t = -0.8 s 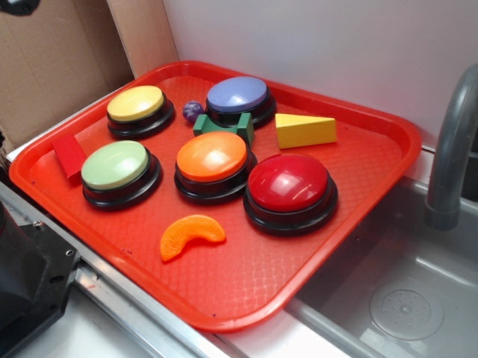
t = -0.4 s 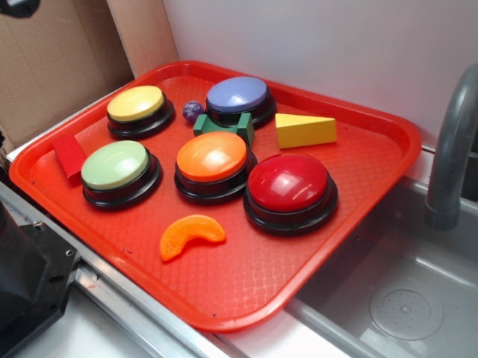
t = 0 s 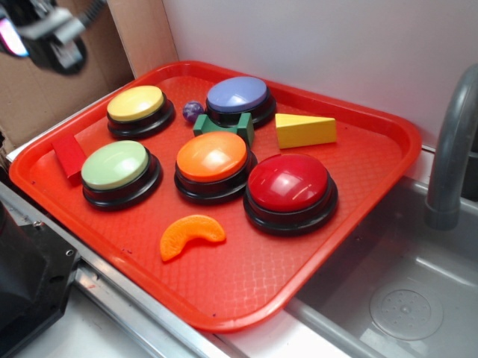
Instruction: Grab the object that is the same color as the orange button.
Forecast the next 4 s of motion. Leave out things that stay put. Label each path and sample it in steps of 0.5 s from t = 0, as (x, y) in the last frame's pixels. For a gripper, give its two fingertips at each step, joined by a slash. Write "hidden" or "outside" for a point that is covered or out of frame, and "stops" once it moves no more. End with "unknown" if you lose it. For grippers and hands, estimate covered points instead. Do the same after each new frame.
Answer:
orange toy fruit slice: (191, 234) (191, 234) (191, 234) (192, 235) (193, 237) (194, 235) (180, 206) (163, 170) (153, 149)
robot's right gripper: (31, 55)/(68, 67) (107, 143)/(150, 162) (150, 203)/(195, 228) (172, 241)/(216, 270) (171, 244)/(214, 269) (176, 242)/(203, 255) (177, 239)/(203, 250) (150, 207)/(178, 217) (121, 126)/(152, 131)

